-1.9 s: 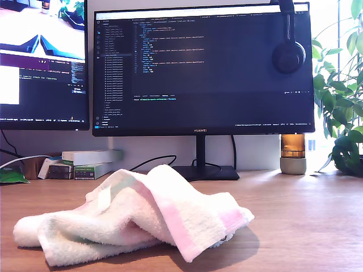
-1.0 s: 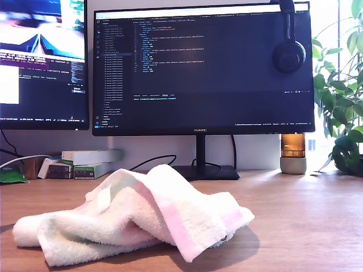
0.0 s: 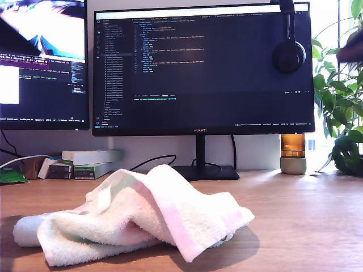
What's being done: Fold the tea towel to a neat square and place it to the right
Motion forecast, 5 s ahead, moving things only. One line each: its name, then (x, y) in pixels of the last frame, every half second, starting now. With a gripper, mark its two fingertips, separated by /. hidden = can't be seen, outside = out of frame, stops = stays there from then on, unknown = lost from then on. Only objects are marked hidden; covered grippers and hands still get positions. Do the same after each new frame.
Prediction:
pastel striped tea towel: (138, 216) (138, 216) (138, 216) (141, 216) (143, 215) (147, 211) (151, 206) (153, 205) (154, 203) stops
left gripper: (38, 56)/(41, 53) (77, 176)/(83, 166) (104, 155)/(110, 145) (111, 160)/(117, 153) (118, 166)/(123, 161) (135, 155)/(139, 151) (154, 138)/(157, 133) (158, 136)/(160, 132) (160, 135)/(163, 130) stops
right gripper: (336, 56)/(339, 62) (289, 132)/(296, 138) (278, 143)/(292, 155) (249, 156)/(268, 165) (219, 168)/(245, 175) (196, 170)/(222, 174) (178, 165)/(205, 164) (173, 174)/(204, 175) (202, 199)/(234, 194) (221, 202)/(248, 196) (233, 244)/(265, 226)

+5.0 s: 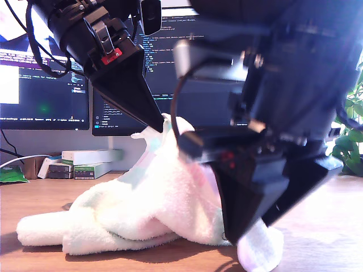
pastel striped tea towel: (157, 202) (155, 198) (156, 194) (164, 187) (168, 169) (171, 135) (166, 136) (169, 128) (184, 105) (185, 96) (192, 89)
left gripper: (161, 133)/(164, 128) (159, 135)/(161, 131) (155, 138)/(158, 134) (148, 139)/(152, 136) (135, 112)/(140, 110) (98, 49)/(104, 46) (98, 52)/(103, 49) (127, 48)/(131, 45) (125, 19)/(129, 17) (116, 0)/(120, 0) (123, 0)/(126, 0)
right gripper: (233, 244)/(265, 226) (246, 222)/(265, 212) (260, 199)/(268, 196) (271, 172)/(277, 170) (260, 120)/(265, 119) (259, 56)/(265, 54) (237, 54)/(242, 53) (214, 55)/(218, 54) (197, 2)/(201, 1) stops

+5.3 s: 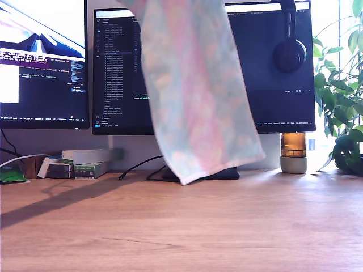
pastel striped tea towel: (196, 84) (192, 90) (194, 84) (210, 88) (206, 91) (204, 95) (255, 110) (260, 167) (232, 157) stops
left gripper: (127, 0)/(130, 0) (126, 13)/(129, 11) (117, 0)/(121, 0) (108, 0)/(112, 0) (102, 0)/(107, 0) (79, 0)/(85, 0) outside (74, 48)/(79, 42) (103, 110)/(113, 99) (125, 168)/(140, 154) (141, 202)/(150, 192)
right gripper: (201, 0)/(205, 0) (211, 9)/(214, 7) (226, 8)/(230, 7) (252, 0)/(257, 0) (260, 0)/(264, 0) (260, 0)/(264, 0) (322, 1)/(328, 0) (259, 64)/(266, 64) (229, 73)/(234, 73) stops

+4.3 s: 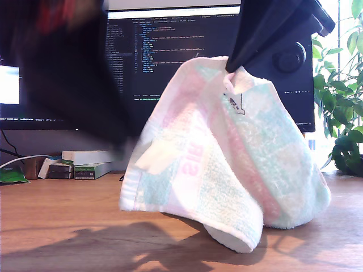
pastel striped tea towel: (230, 155) (230, 155) (230, 155) (225, 152) (215, 134) (201, 108) (186, 113) (183, 130) (184, 145) (189, 167) (198, 202)
left gripper: (119, 154)/(136, 139) (135, 188)/(146, 177) (150, 223)/(156, 215) (116, 174)/(122, 167) outside outside outside outside outside (58, 102)/(65, 97) (85, 140)/(91, 136)
right gripper: (227, 71)/(233, 71) (227, 71)/(233, 71) (226, 71)/(232, 71) (236, 77)/(242, 78) (254, 62)/(260, 61) (277, 31)/(284, 29) outside outside (352, 61)/(360, 61) (321, 87)/(330, 87) (271, 143)/(278, 143)

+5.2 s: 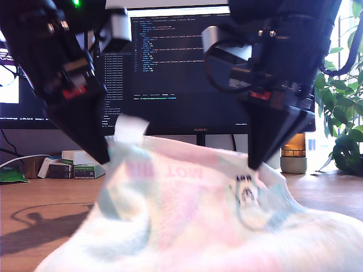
pastel striped tea towel: (201, 218) (200, 219) (198, 221) (198, 225) (197, 229) (197, 230) (197, 230) (197, 230) (197, 230) (200, 228) (208, 224)
left gripper: (103, 165)/(109, 162) (104, 168)/(110, 164) (103, 168)/(109, 164) (98, 162)/(105, 160) (93, 156)/(102, 156) (95, 155)/(104, 154) (98, 155)/(108, 153) (97, 156)/(107, 153) (96, 157)/(106, 155) (98, 155)/(108, 152) (100, 154)/(110, 151)
right gripper: (251, 169)/(256, 169) (243, 170)/(248, 170) (236, 165)/(241, 166) (230, 153)/(238, 154) (224, 141)/(235, 142) (227, 157)/(240, 161) (232, 178)/(246, 184) (233, 182)/(247, 184) (237, 190)/(248, 186) (241, 177)/(248, 176) (248, 167)/(254, 165)

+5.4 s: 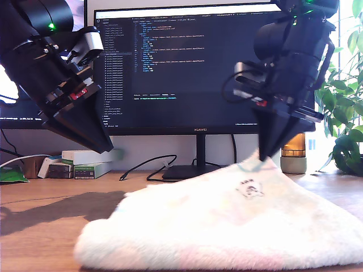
pastel striped tea towel: (222, 220) (223, 225) (223, 225) (223, 225) (223, 225) (223, 225) (223, 225) (223, 226) stops
left gripper: (101, 154)/(111, 151) (99, 155)/(109, 152) (104, 154)/(109, 150) (96, 107)/(101, 103) (88, 60)/(92, 56) (123, 144)/(132, 133) (120, 220)/(129, 214) (115, 239)/(134, 235) (112, 256)/(128, 253) (104, 261)/(119, 250) (95, 267)/(110, 247)
right gripper: (261, 161)/(267, 159) (261, 165)/(274, 165) (255, 164)/(259, 165) (273, 107)/(277, 110) (292, 50)/(296, 54) (286, 93)/(293, 98) (278, 139)/(284, 144) (285, 224)/(292, 229) (290, 236)/(300, 243) (285, 232)/(295, 239) (281, 228)/(290, 235)

